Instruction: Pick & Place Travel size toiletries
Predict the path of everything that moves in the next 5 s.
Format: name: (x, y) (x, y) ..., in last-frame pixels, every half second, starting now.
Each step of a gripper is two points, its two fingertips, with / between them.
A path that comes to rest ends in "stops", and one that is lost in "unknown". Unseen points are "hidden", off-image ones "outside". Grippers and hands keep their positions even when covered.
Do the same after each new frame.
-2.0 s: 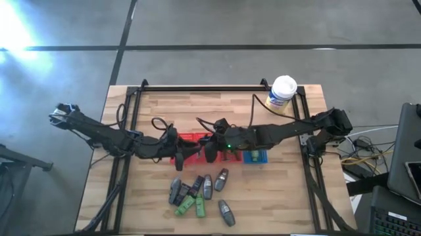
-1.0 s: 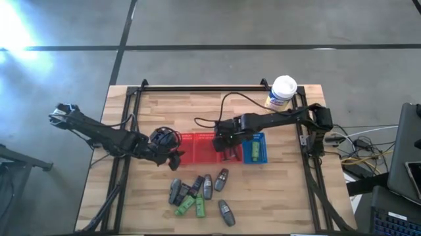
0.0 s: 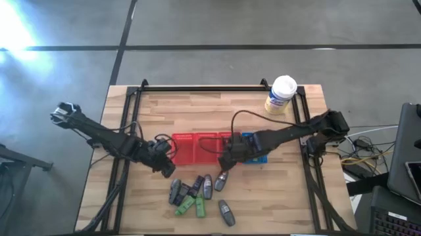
gray deodorant bottle: (174, 191) (174, 191) (174, 191) hidden hidden hidden hidden (185, 150) stops
robot's left gripper: (170, 159)/(176, 165) (164, 178)/(174, 185) (170, 184)/(180, 191) (171, 186)/(177, 192) (178, 164)/(185, 169) (179, 142)/(186, 145) (179, 142)/(189, 145) (181, 154)/(189, 161) (190, 174)/(198, 181) (204, 182)/(213, 190) (201, 183)/(211, 191)
robot's right gripper: (228, 160)/(235, 156) (231, 166)/(239, 161) (231, 167)/(240, 161) (231, 167)/(239, 161) (231, 167)/(239, 161) (231, 167)/(240, 161) (231, 168)/(240, 162) (230, 169)/(241, 162) (239, 175)/(251, 166) (249, 185)/(260, 176) (251, 188)/(262, 179)

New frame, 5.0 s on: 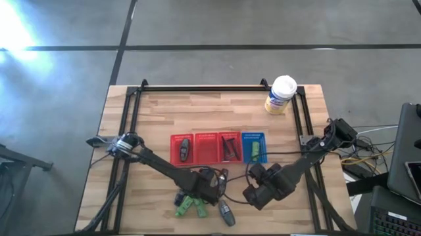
gray deodorant bottle: hidden hidden (189, 156) hidden hidden (178, 152) (178, 152) (178, 152) hidden hidden hidden
gray deodorant bottle: (221, 180) (221, 180) (221, 180) (221, 180) (221, 180) (221, 180) hidden hidden hidden (193, 150) hidden
robot's left gripper: (201, 183)/(211, 191) (201, 183)/(208, 190) (187, 158)/(195, 163) (178, 151)/(187, 152) (186, 151)/(198, 156) (210, 167)/(221, 175) (217, 174)/(228, 185) (218, 177)/(228, 187) (219, 180)/(226, 186) (198, 163)/(205, 169) (186, 154)/(194, 155)
robot's right gripper: (251, 188)/(262, 179) (251, 187)/(261, 178) (250, 184)/(259, 176) (248, 180)/(258, 172) (247, 180)/(258, 170) (254, 183)/(263, 174) (268, 192)/(281, 183) stops

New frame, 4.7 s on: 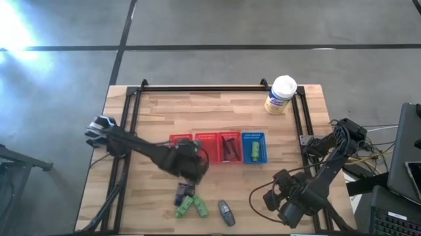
robot's left gripper: (191, 153)/(199, 157) (185, 153)/(193, 154) (183, 155)/(197, 158) (196, 170)/(208, 180) (210, 189)/(204, 206) (227, 202)/(216, 213) (235, 211)/(224, 221) (232, 212)/(222, 220) (225, 197)/(219, 205) (184, 156)/(191, 162) (172, 145)/(180, 145)
robot's right gripper: (270, 192)/(282, 184) (269, 192)/(282, 184) (270, 191)/(282, 184) (266, 197)/(279, 188) (263, 195)/(276, 188) (266, 195)/(279, 191) (268, 196)/(284, 192) (269, 195)/(284, 191) (270, 195)/(283, 190) (264, 189)/(278, 185) (261, 186)/(273, 181)

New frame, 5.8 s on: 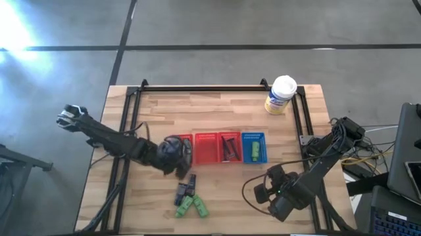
black tube: (180, 194) hidden hidden hidden hidden hidden (205, 146) (208, 150) stops
robot's left gripper: (185, 156)/(192, 164) (178, 187)/(184, 198) (178, 192)/(187, 201) (177, 193)/(186, 202) (175, 193)/(181, 200) (185, 189)/(188, 192) (205, 150)/(209, 151) (204, 149)/(211, 151) (192, 175)/(198, 180) (189, 179)/(199, 184) (190, 176)/(200, 181)

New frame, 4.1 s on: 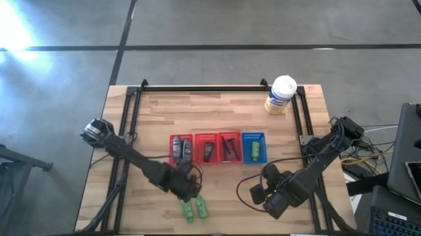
black tube: (193, 186) hidden hidden hidden hidden hidden hidden hidden hidden (204, 151) (204, 151)
robot's left gripper: (189, 178)/(196, 182) (189, 179)/(200, 183) (190, 176)/(199, 180) (200, 178)/(205, 181) (213, 141)/(218, 144) (210, 138)/(216, 140) (208, 156)/(214, 162) (190, 187)/(193, 196) (179, 185)/(179, 195) (180, 190)/(174, 197) (187, 206)/(178, 210)
robot's right gripper: (255, 188)/(269, 182) (255, 189)/(269, 182) (256, 188)/(269, 182) (256, 188)/(270, 181) (257, 187)/(270, 181) (256, 187)/(270, 181) (257, 189)/(271, 182) (255, 193)/(268, 185) (230, 201)/(241, 196) (234, 200)/(249, 197) (234, 202)/(249, 198)

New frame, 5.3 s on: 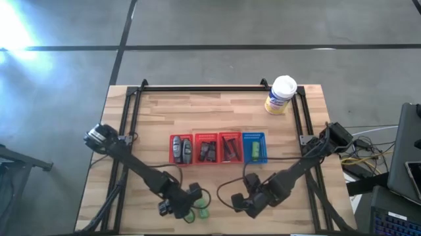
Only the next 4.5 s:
green bottle: (187, 210) (190, 210) (192, 209) (200, 197) (207, 186) (208, 182) (209, 179) (210, 176) (226, 167) (244, 157)
robot's left gripper: (195, 205)/(184, 211) (194, 203)/(184, 208) (191, 203)/(185, 207) (195, 191)/(191, 198) (205, 176)/(201, 183) (210, 171)/(207, 179) (211, 169)/(209, 176) (211, 168)/(209, 176) (208, 164)/(205, 174) (189, 151)/(191, 166)
robot's right gripper: (237, 203)/(252, 199) (244, 202)/(259, 197) (244, 202)/(259, 196) (236, 194)/(249, 190) (215, 185)/(226, 180) (210, 187)/(220, 182) (210, 185)/(218, 181) (212, 182)/(216, 181) (218, 181)/(221, 180) (249, 165)/(254, 165)

